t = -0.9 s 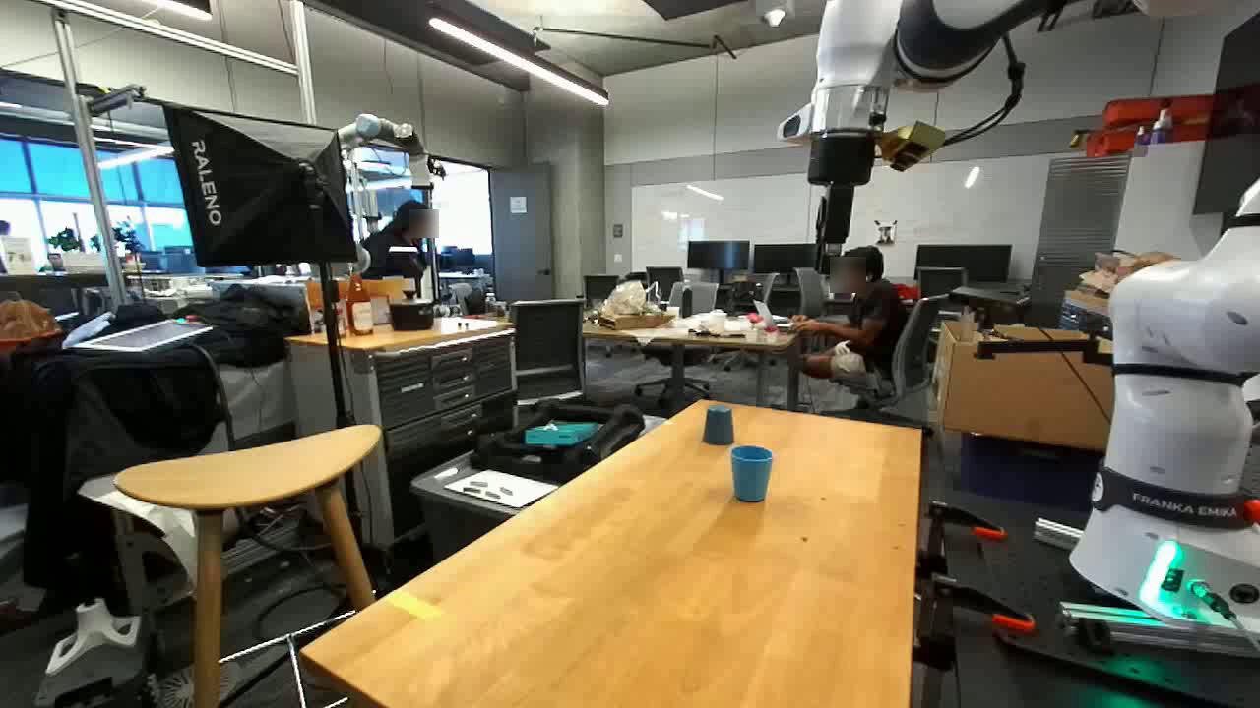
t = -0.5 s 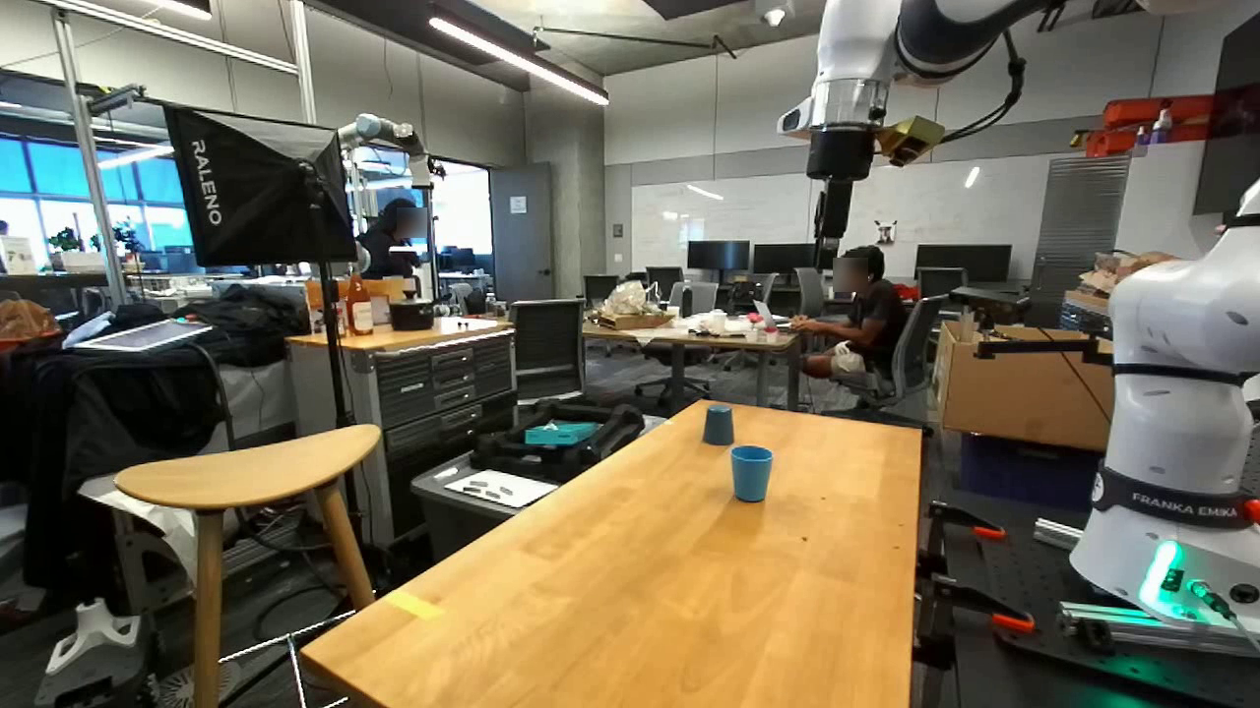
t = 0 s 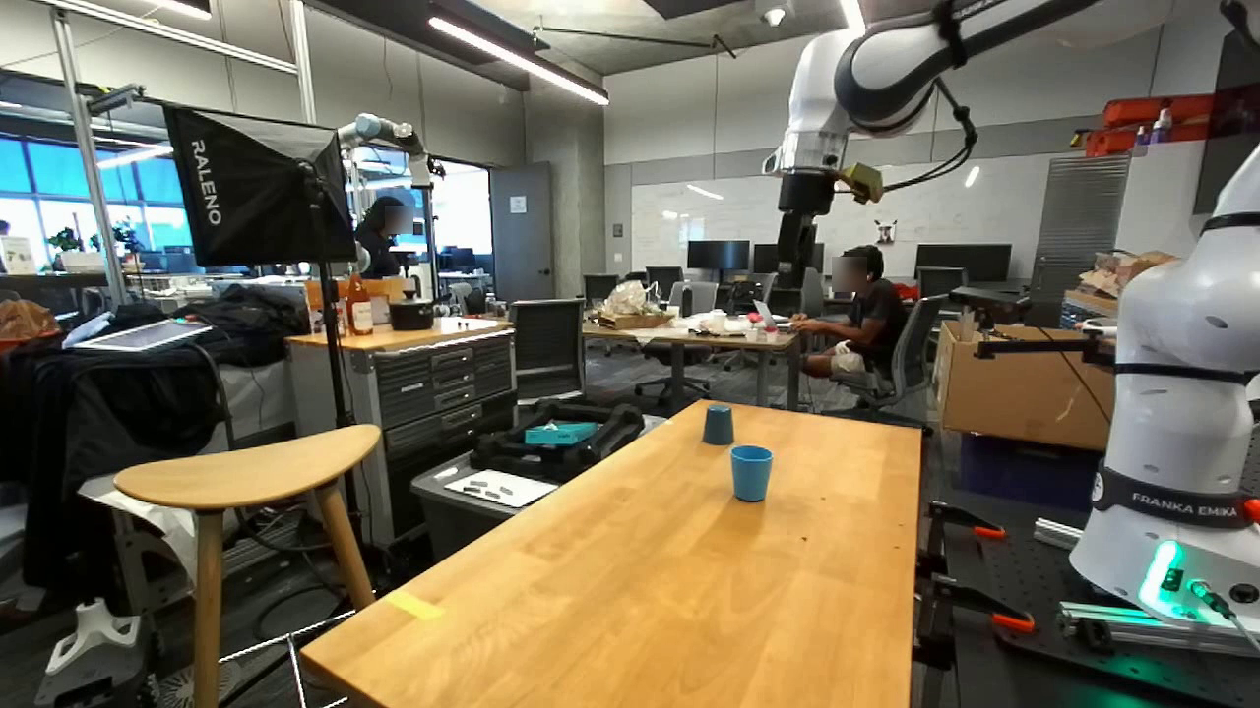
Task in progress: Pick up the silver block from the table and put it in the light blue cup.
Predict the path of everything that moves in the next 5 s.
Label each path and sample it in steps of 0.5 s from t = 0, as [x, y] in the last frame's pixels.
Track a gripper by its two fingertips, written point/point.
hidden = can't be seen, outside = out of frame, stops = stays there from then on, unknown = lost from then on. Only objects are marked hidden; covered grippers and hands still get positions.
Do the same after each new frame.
gripper: [795, 287]/[785, 289] [789, 353]/[766, 358] [775, 420]/[747, 427] [767, 443]/[737, 449] [771, 454]/[745, 458] [772, 461]/[761, 462] [736, 431]/[725, 430] [731, 421]/[720, 418] [752, 439]/[740, 437] [756, 456]/[744, 455] [753, 456]/[744, 454]

